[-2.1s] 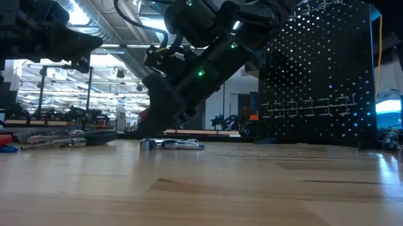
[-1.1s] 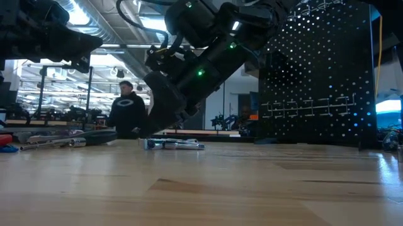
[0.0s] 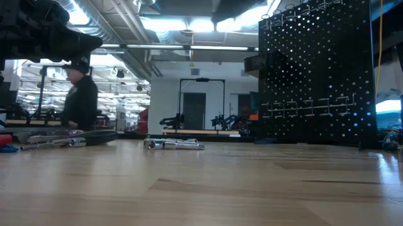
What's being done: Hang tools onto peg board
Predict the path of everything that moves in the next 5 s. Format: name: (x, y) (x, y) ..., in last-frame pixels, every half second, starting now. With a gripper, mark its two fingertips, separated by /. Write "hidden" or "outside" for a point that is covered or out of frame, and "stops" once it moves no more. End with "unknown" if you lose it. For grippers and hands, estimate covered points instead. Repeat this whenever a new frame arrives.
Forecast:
small chrome socket: (215, 24) (245, 33) (254, 56) hidden hidden hidden hidden hidden hidden hidden hidden
small chrome socket: (148, 144) (148, 144) (148, 144) (148, 144) (148, 144) (148, 144) (148, 144) (148, 144) (148, 144) (148, 144) (152, 130)
robot's right gripper: (215, 14)/(216, 14) (247, 27)/(248, 27) (254, 44)/(255, 43) (245, 39)/(253, 37) outside/(218, 2) (181, 25)/(188, 29) (144, 78)/(152, 80) (139, 110)/(150, 111) (145, 121)/(156, 121) (141, 128)/(151, 128) (144, 129)/(148, 129)

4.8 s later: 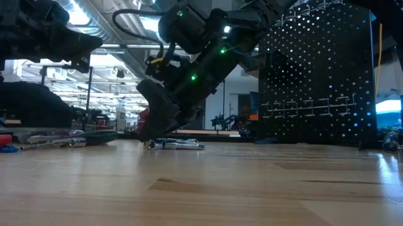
small chrome socket: (147, 144) (158, 115) (168, 87) (186, 54) (230, 27) (248, 46) hidden hidden hidden hidden hidden
robot's right gripper: (141, 130)/(151, 130) (145, 128)/(145, 128) (148, 100)/(149, 100) (184, 36)/(185, 36) (230, 15)/(231, 14) (255, 43)/(256, 42) (254, 47)/(259, 45) (218, 11)/(224, 15) (192, 46)/(196, 49) (184, 104)/(186, 106) (174, 119)/(177, 119)

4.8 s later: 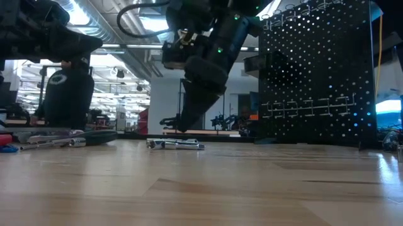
chrome socket extension bar: (184, 146) (187, 147) (190, 147) (192, 147) (192, 148) (202, 118) (215, 80) (228, 43) (239, 41) (249, 49) (257, 55)
robot's right gripper: (180, 120)/(183, 120) (175, 130)/(179, 129) (180, 138)/(183, 135) (183, 142)/(183, 141) (183, 143)/(184, 142) (182, 137)/(184, 136) (194, 86)/(195, 87) (218, 35)/(220, 34) (240, 27)/(242, 26) (251, 41)/(254, 40) (252, 42)/(257, 39)

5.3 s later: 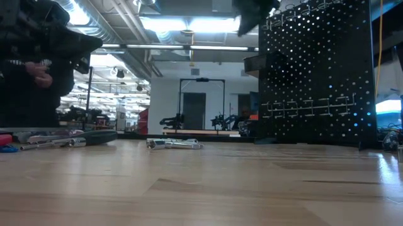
chrome socket extension bar: (184, 145) (184, 145) (184, 145) (184, 145) (184, 145) (185, 146) (185, 146) (186, 146) (192, 145) (209, 94) (236, 38)
robot's right gripper: (237, 26)/(243, 25) outside (180, 53)/(184, 61) (181, 126)/(186, 123) (173, 122)/(176, 121) (182, 134)/(184, 132) (186, 140)/(188, 138) (187, 141)/(188, 139) (191, 138)/(192, 137) (208, 89)/(208, 89) (234, 28)/(235, 27)

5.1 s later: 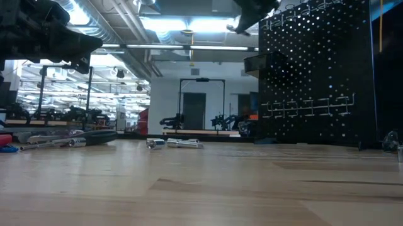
chrome socket extension bar: (239, 31) (250, 42) (256, 48) (255, 43) (255, 37) (257, 44) (257, 56) (258, 65) hidden hidden hidden
robot's right gripper: (238, 25)/(240, 24) (256, 40)/(257, 40) (257, 41)/(258, 41) (252, 36)/(254, 36) (255, 30)/(257, 29) (258, 34)/(259, 34) (256, 49)/(258, 48) (256, 51)/(260, 49) (246, 40)/(253, 38) (216, 22)/(222, 27) (194, 55)/(200, 61)

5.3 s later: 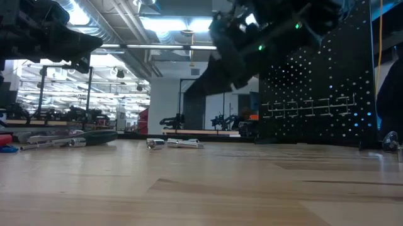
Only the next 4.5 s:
chrome socket extension bar: (185, 144) (185, 144) (184, 144) (182, 140) (180, 119) (196, 74) (234, 17) (254, 30) (261, 51) (261, 55)
short chrome socket: hidden hidden hidden (179, 143) (178, 143) (175, 143) (171, 144) (166, 144) stops
robot's right gripper: (185, 87)/(190, 89) (183, 121)/(189, 121) (184, 139)/(189, 138) (190, 143)/(191, 142) (183, 126)/(185, 126) (196, 65)/(197, 65) (239, 3)/(241, 3) (252, 26)/(254, 25) (262, 44)/(264, 43) (258, 43)/(265, 41)

